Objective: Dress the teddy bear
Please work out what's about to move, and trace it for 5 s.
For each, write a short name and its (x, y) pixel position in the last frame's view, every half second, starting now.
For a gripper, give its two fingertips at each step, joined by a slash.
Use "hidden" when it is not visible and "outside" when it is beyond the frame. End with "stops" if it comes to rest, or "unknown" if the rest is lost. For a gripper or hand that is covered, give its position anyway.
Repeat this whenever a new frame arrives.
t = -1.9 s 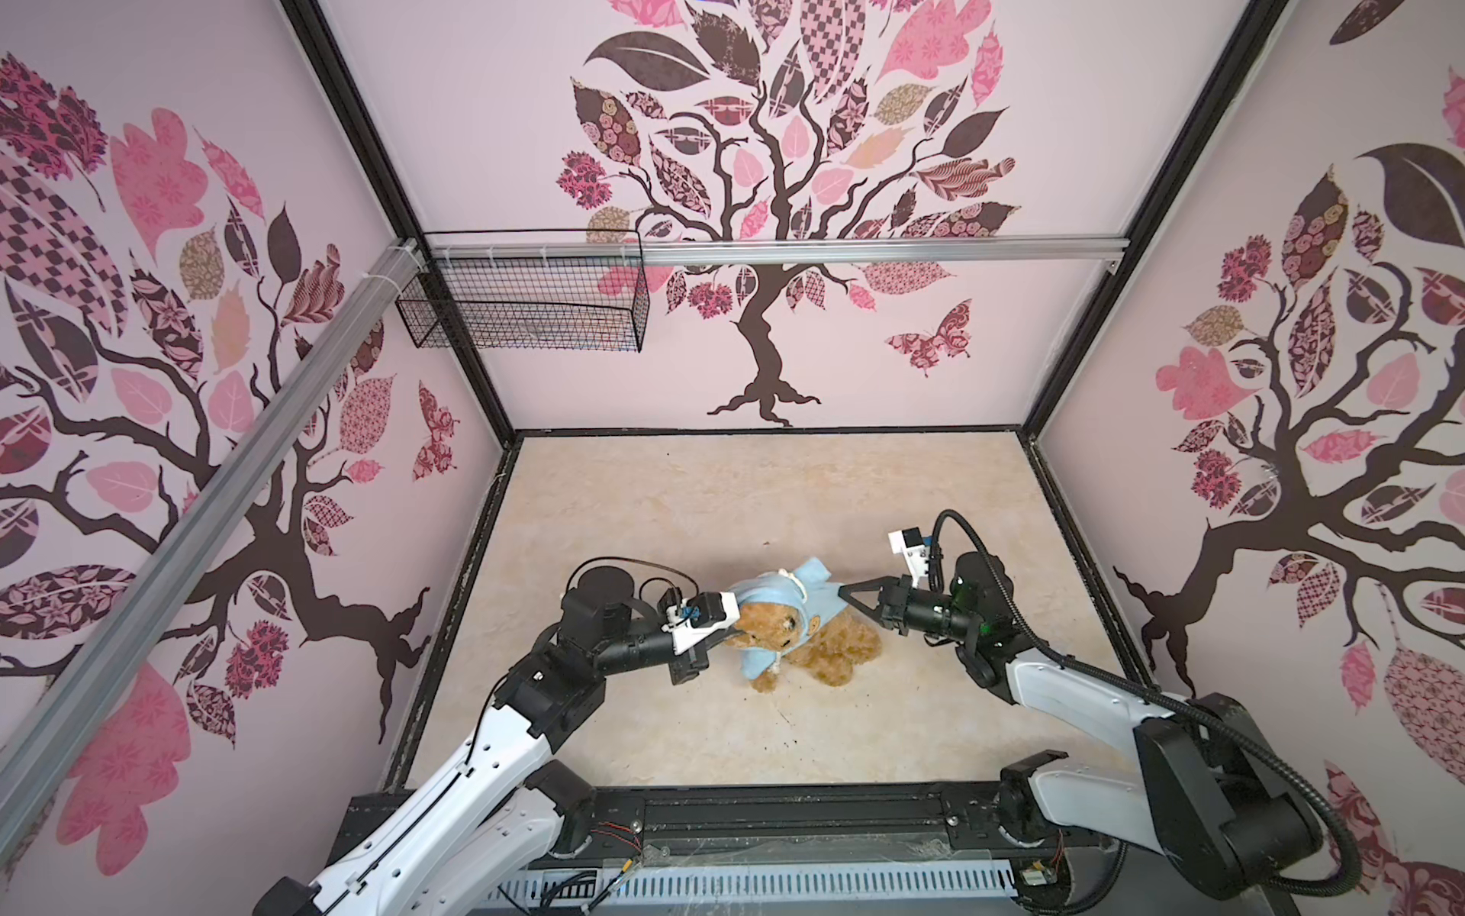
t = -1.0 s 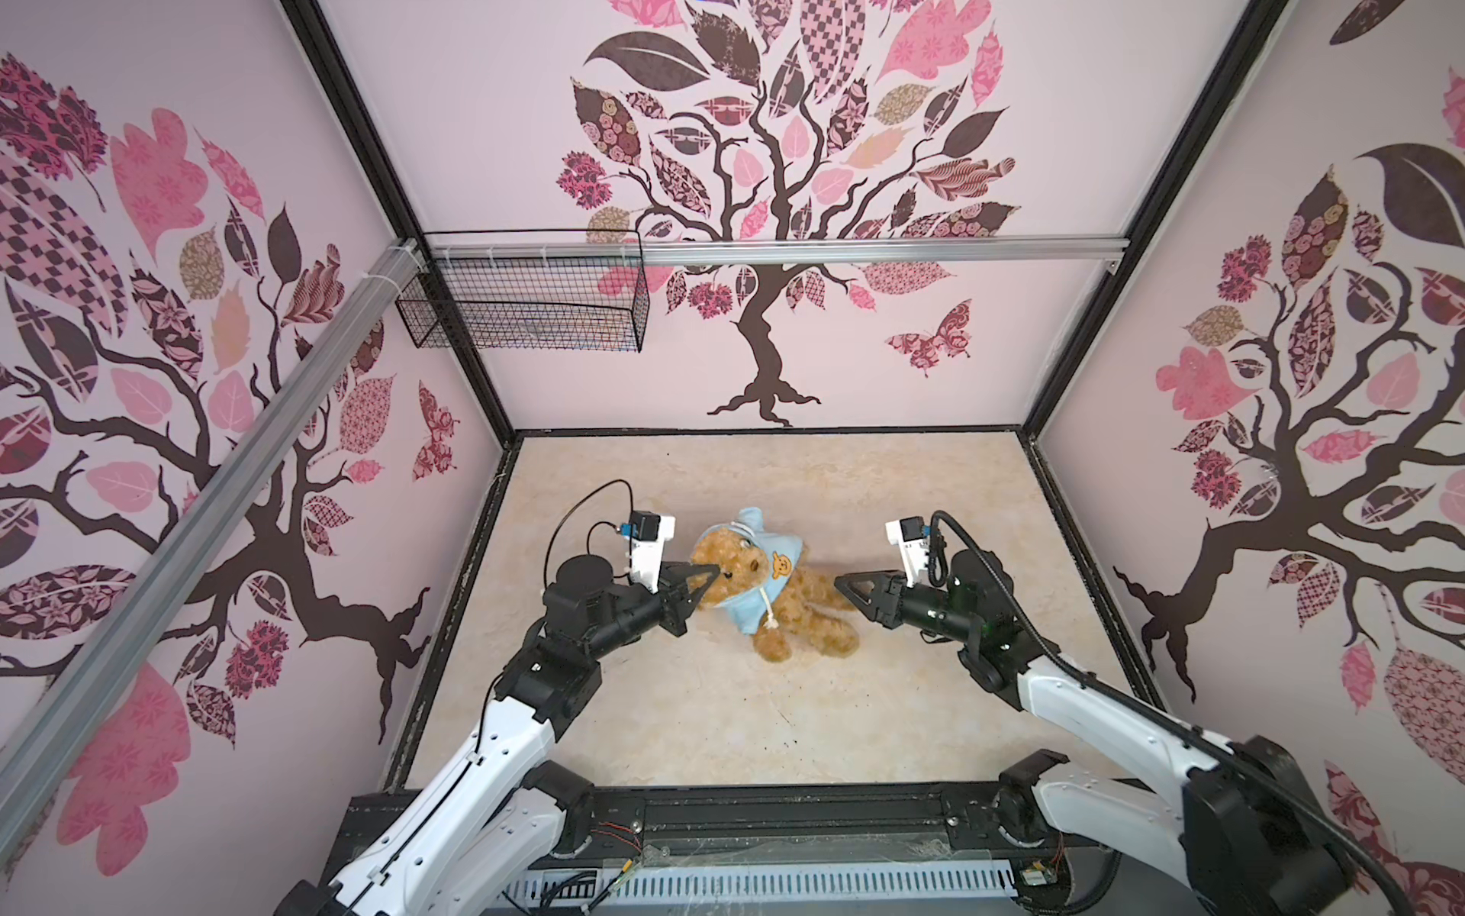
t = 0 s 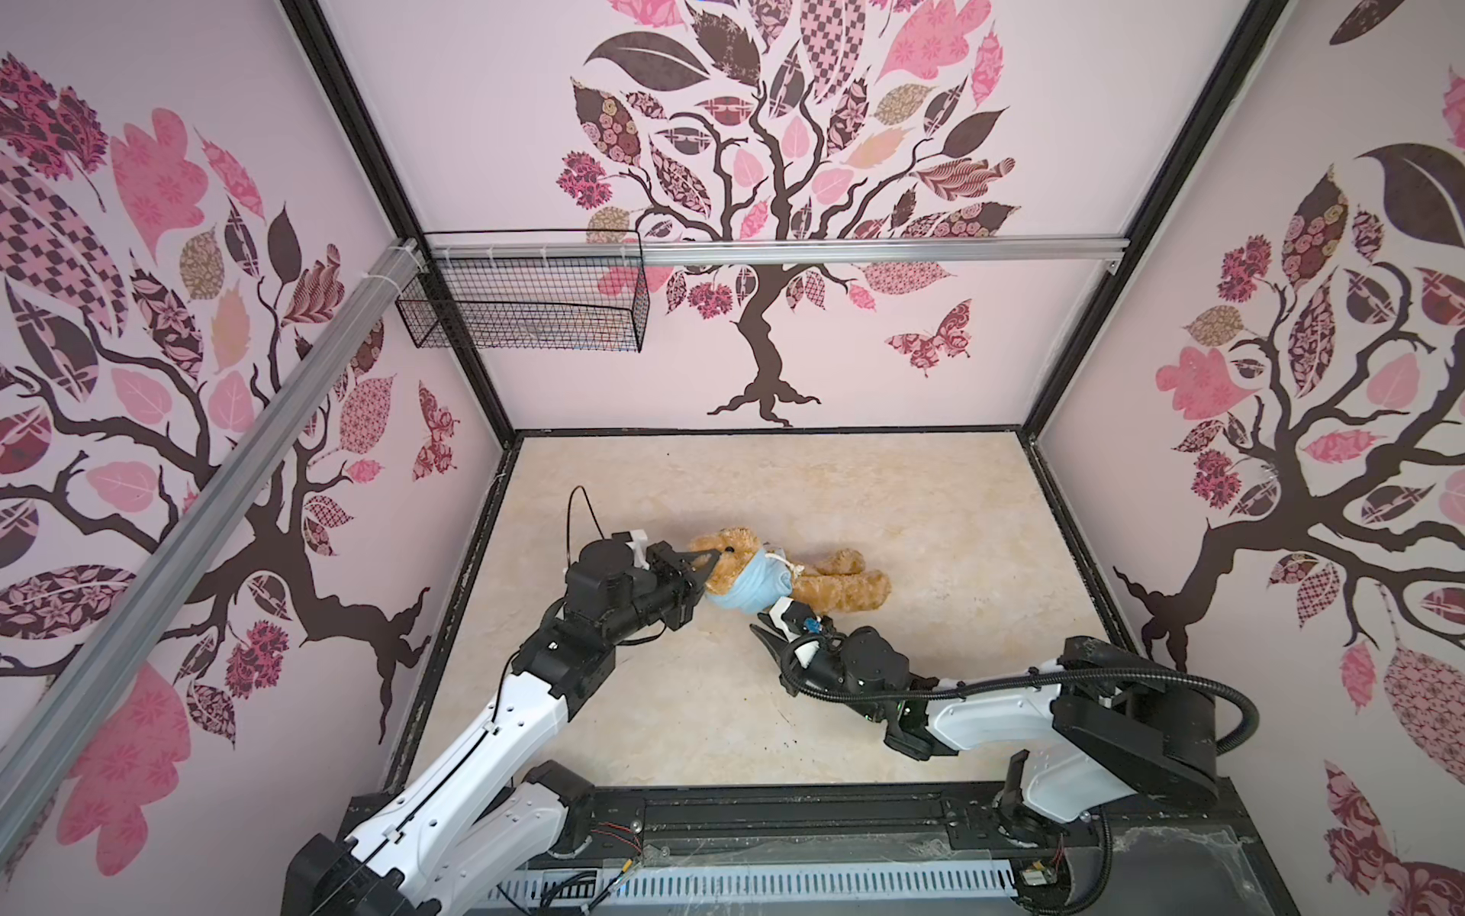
brown teddy bear: (785, 572) (787, 566) (790, 566) (792, 562) (794, 556) (794, 561) (794, 561) (792, 560) (790, 554) (778, 553) (747, 562)
robot's right gripper: (750, 627)/(759, 617) (761, 611)/(768, 604) (766, 612)/(774, 605) (766, 603)/(771, 598) (770, 596)/(778, 588) (773, 601)/(776, 597) (783, 602)/(788, 598) (770, 601)/(776, 594) (771, 587)/(774, 584) (805, 586)/(806, 585) (868, 590)/(869, 589)

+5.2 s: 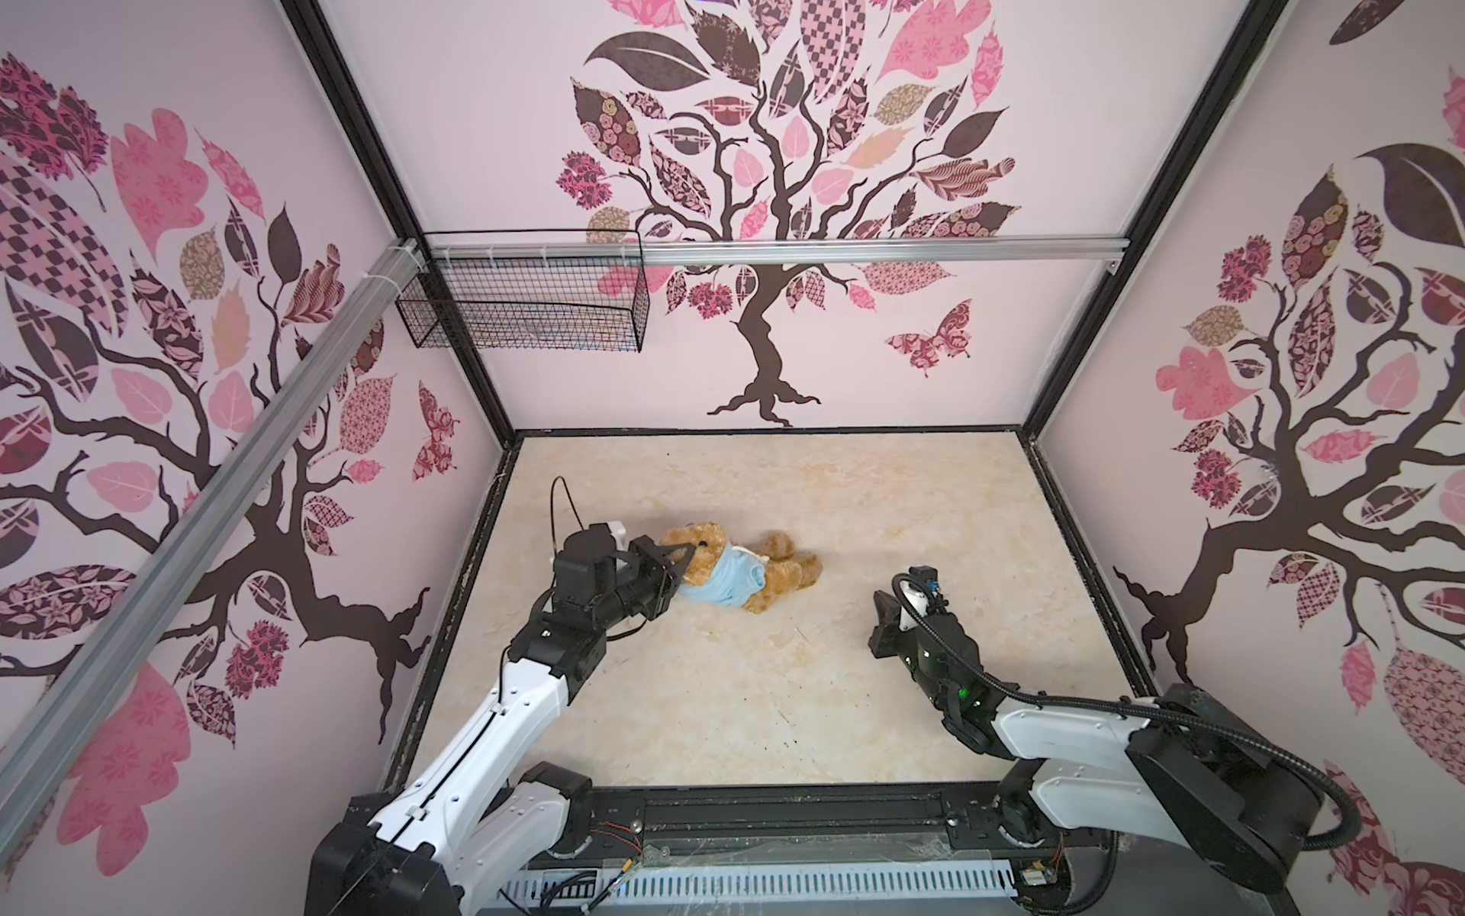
brown teddy bear: (735, 566) (769, 575) (778, 575) (781, 575) (782, 573) stops
light blue hoodie: (726, 575) (748, 584) (762, 573) (770, 572) stops
robot's left gripper: (693, 552)/(694, 550) (723, 555)/(724, 554) (735, 556)/(736, 556) (743, 561)/(744, 561) (744, 559)/(745, 559) (747, 555)/(749, 556) (757, 558)/(758, 559) (749, 553)/(750, 553) (728, 549)/(730, 549) stops
robot's right gripper: (876, 595)/(877, 595) (823, 579)/(838, 567) (801, 592)/(804, 591) (793, 591)/(795, 590) (794, 593)/(797, 592) (789, 594)/(792, 594) (781, 576)/(785, 576) (793, 580)/(794, 580) (821, 584)/(822, 584) (837, 587)/(838, 587) (820, 597)/(821, 596)

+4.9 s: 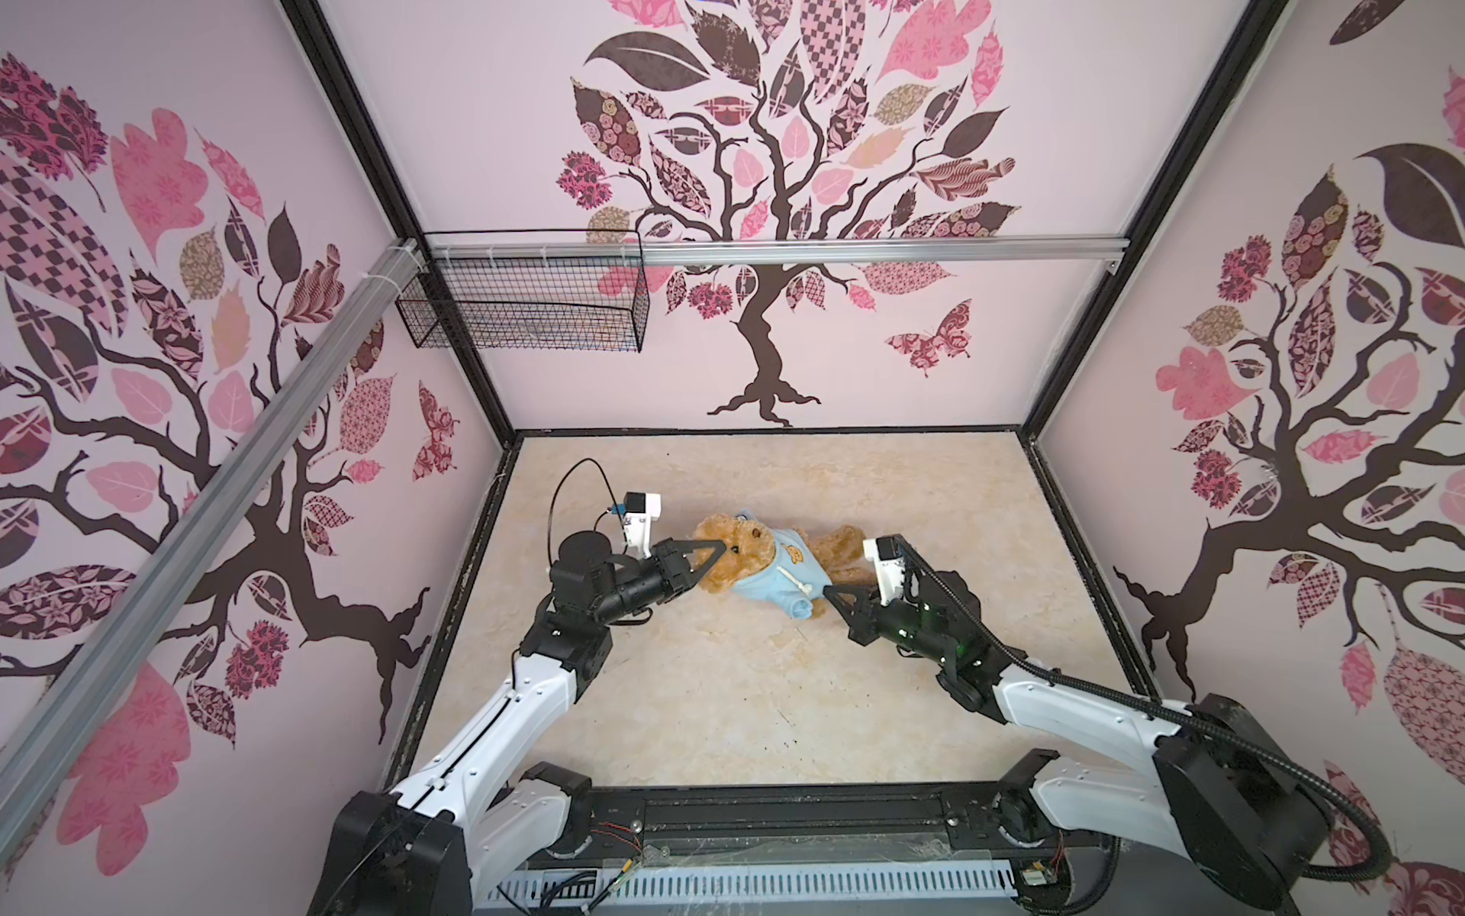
brown teddy bear: (778, 561) (774, 570) (770, 578) (758, 587) (759, 598) (766, 600) (776, 598) (785, 591) (783, 613) stops
light blue hoodie: (781, 570) (769, 579) (760, 567) (752, 567) (747, 579) (758, 580) (774, 587) (780, 603) (787, 623) stops
robot's left gripper: (720, 545)/(721, 545) (737, 555)/(738, 555) (729, 568)/(730, 571) (734, 606)/(735, 610) (738, 614)/(738, 617) (745, 625)/(745, 628) (733, 604)/(734, 607) (749, 573)/(751, 572) (734, 606)/(745, 600) (720, 622)/(746, 599) (718, 622)/(736, 596)
robot's right gripper: (827, 590)/(828, 589) (819, 598)/(835, 591) (832, 544)/(853, 522) (787, 585)/(797, 550) (752, 589)/(757, 571) (785, 548)/(788, 547) (811, 537)/(831, 526) (811, 560)/(833, 553) (792, 597)/(805, 594) stops

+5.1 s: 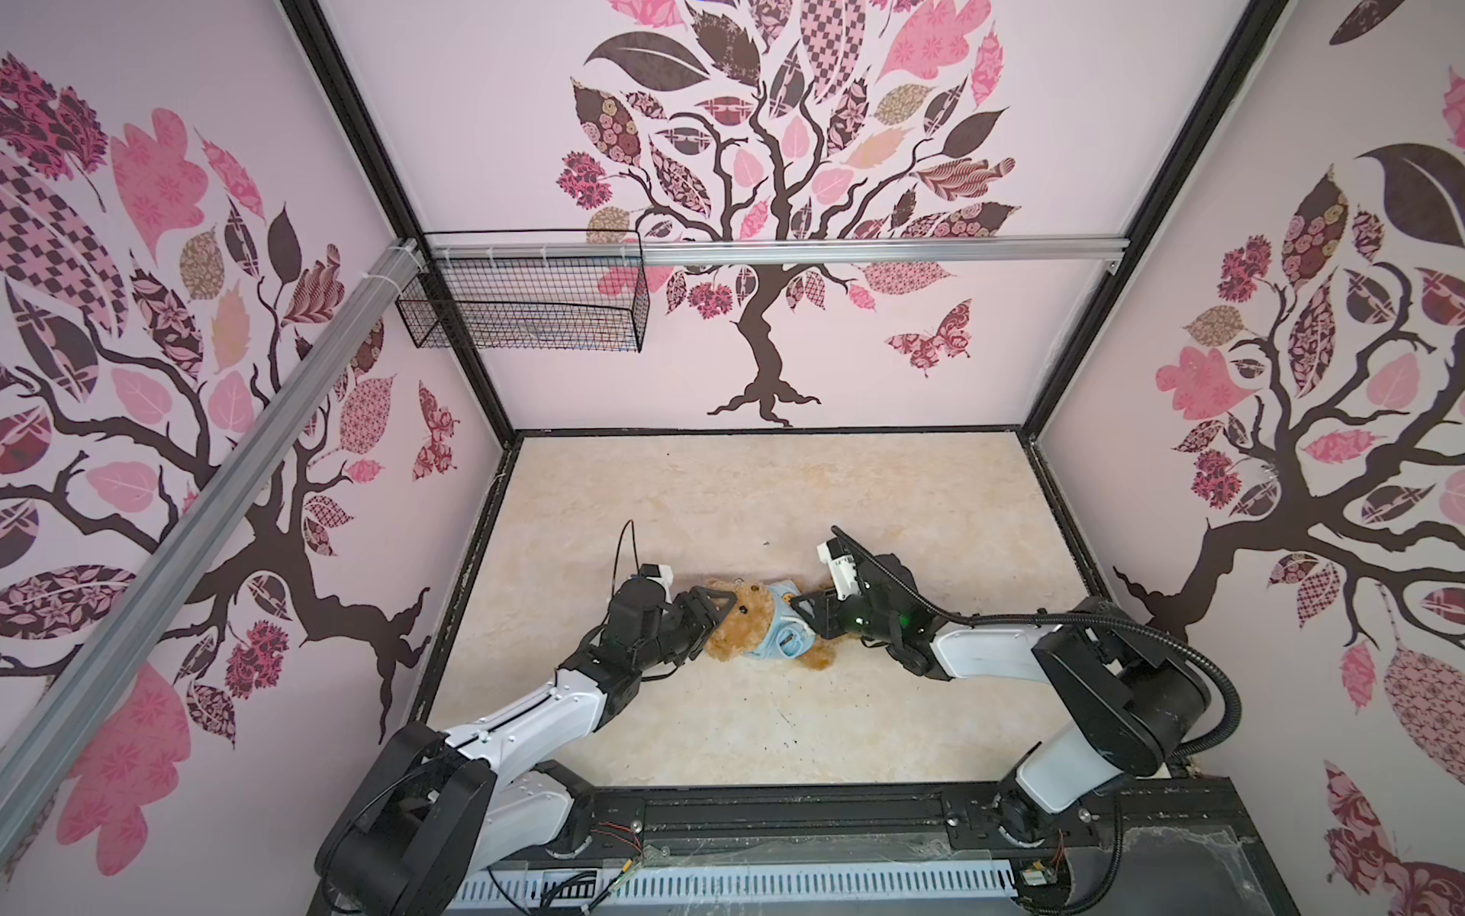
brown teddy bear: (776, 621) (776, 621) (778, 595) (774, 578) (777, 572) (779, 565) (780, 557) (779, 553) (781, 555) (784, 561) (792, 575)
light blue hoodie: (783, 623) (785, 623) (771, 600) (768, 588) (771, 582) (772, 577) (775, 570) (776, 566) (781, 568) (795, 576) (803, 588)
robot's left gripper: (721, 620)/(736, 598) (730, 608)/(730, 607) (715, 595)/(715, 592) (707, 584)/(707, 582) (712, 582)/(711, 580) stops
robot's right gripper: (791, 605)/(801, 602) (806, 601)/(826, 593) (810, 657)/(822, 641) (788, 646)/(798, 633) (784, 625)/(795, 614) (777, 607)/(788, 597) (786, 596)/(799, 585) (783, 580)/(795, 570) (804, 575)/(805, 574) (849, 569)/(851, 569) (849, 587)/(850, 586)

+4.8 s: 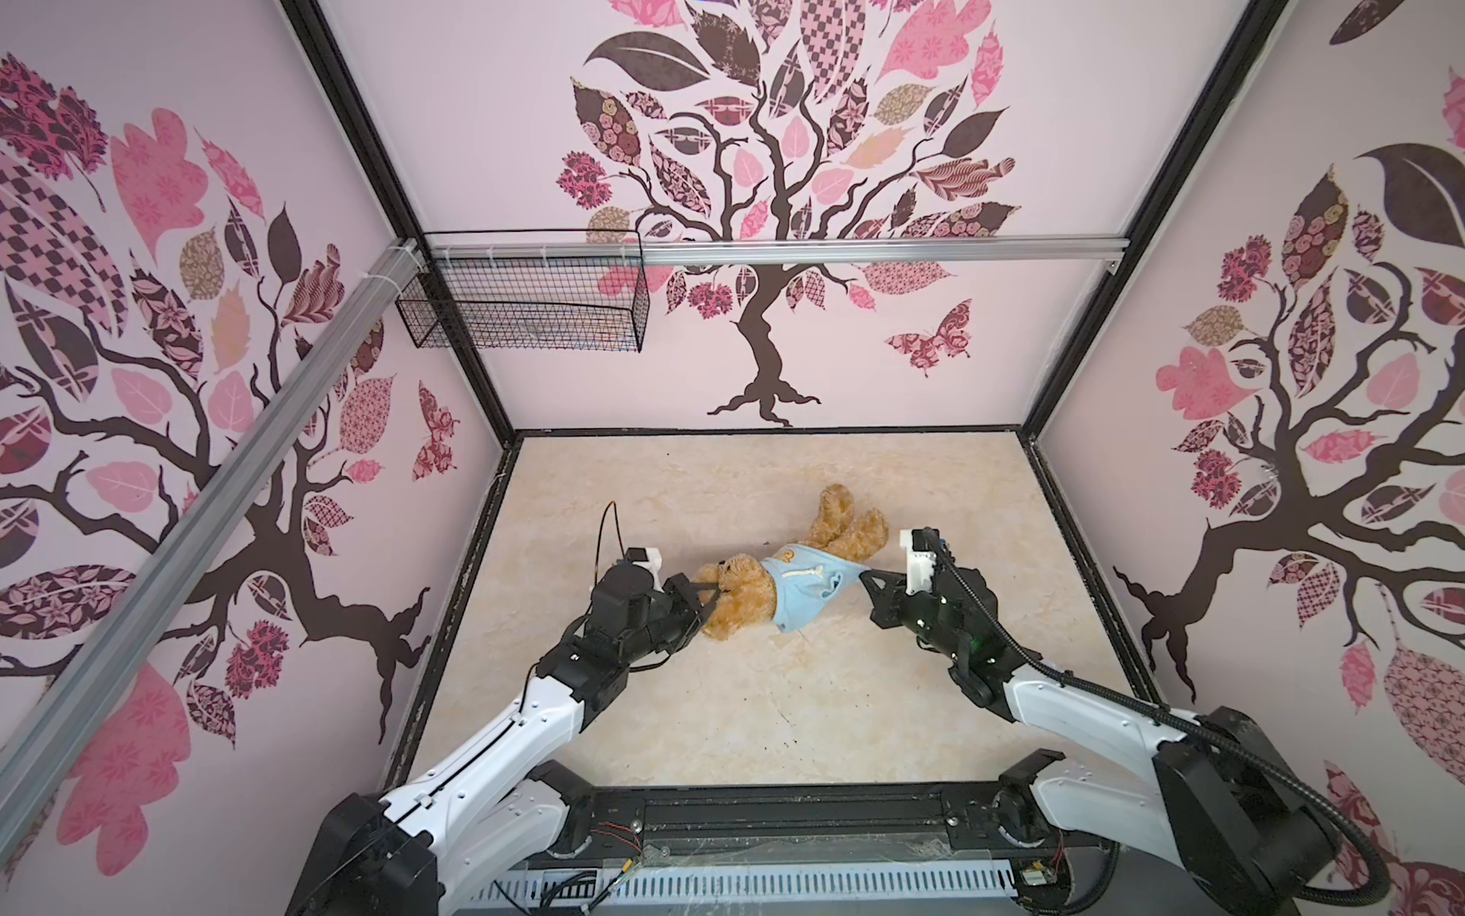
brown teddy bear: (792, 570) (791, 584) (786, 583) (793, 592) (797, 595) (797, 616) (798, 625) (790, 640) (787, 644) (787, 622) (788, 598)
light blue hoodie: (806, 584) (798, 596) (790, 600) (794, 607) (803, 607) (806, 624) (801, 630) (799, 643) (800, 647) (798, 620) (797, 587)
robot's left gripper: (718, 592)/(719, 590) (728, 576)/(730, 576) (739, 578)/(741, 578) (743, 582)/(745, 583) (742, 586)/(744, 586) (735, 600)/(737, 600) (733, 602)/(746, 602) (698, 613)/(730, 594) (725, 632)/(747, 617) (740, 610)/(742, 609) (738, 576)/(740, 578)
robot's right gripper: (864, 572)/(865, 572) (840, 620)/(846, 619) (828, 598)/(841, 593) (807, 605)/(815, 605) (834, 604)/(835, 604) (851, 609)/(855, 611) (807, 596)/(813, 595) (802, 649)/(805, 648) (803, 649)/(806, 647) (829, 633)/(845, 625) (841, 591)/(849, 588)

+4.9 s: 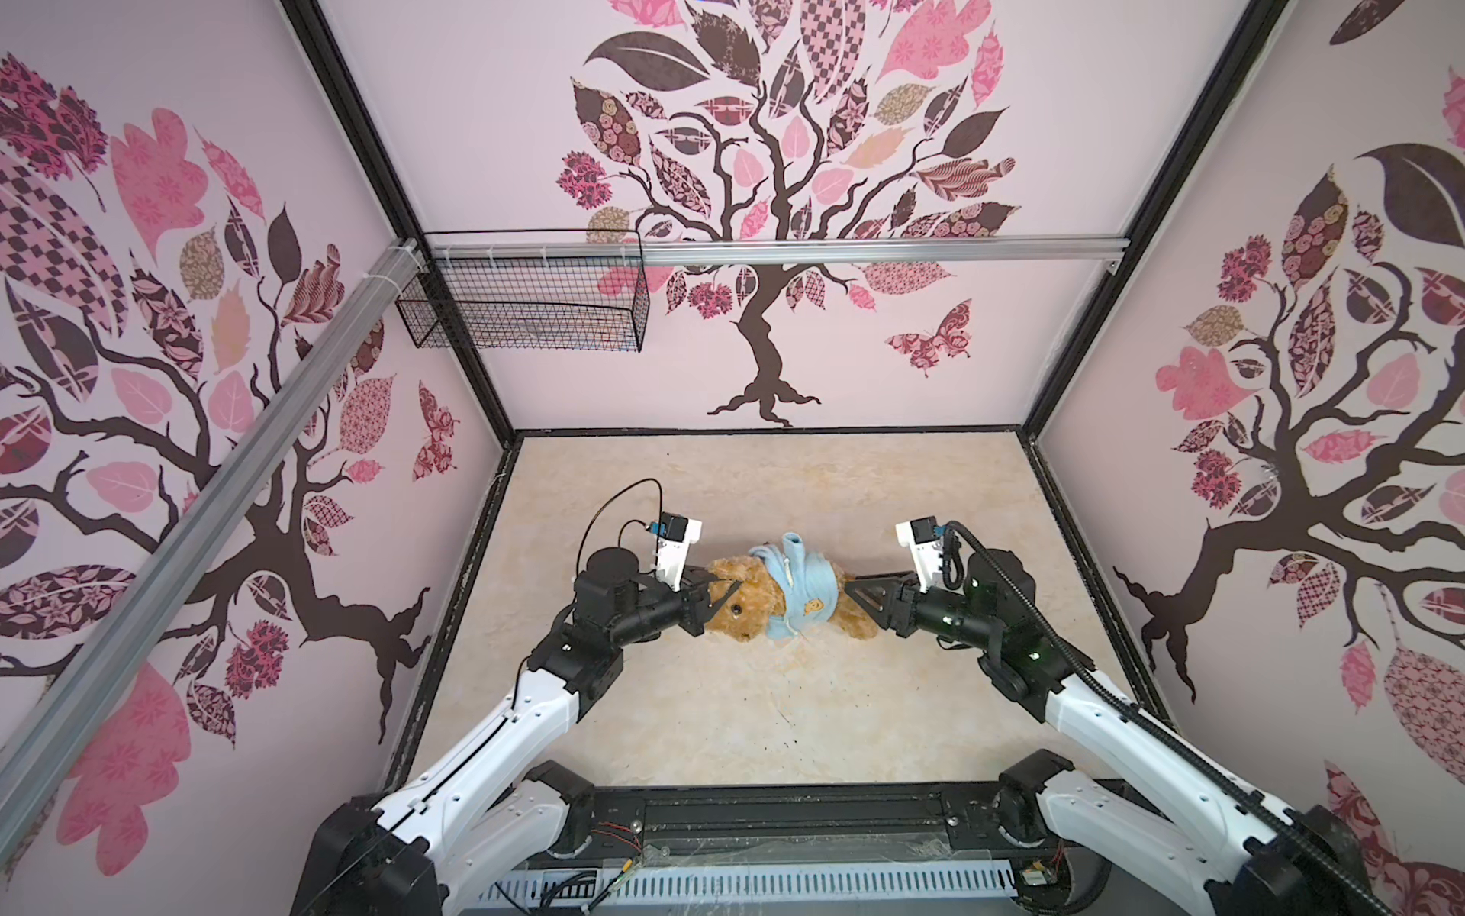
robot's right gripper: (845, 586)/(856, 582) (832, 618)/(840, 614) (824, 610)/(831, 605) (839, 606)/(840, 605) (857, 582)/(858, 582) (859, 589)/(860, 589) (852, 596)/(854, 596) (851, 567)/(861, 565) (830, 576)/(838, 578) (836, 574)/(837, 575) (856, 570)/(857, 571)

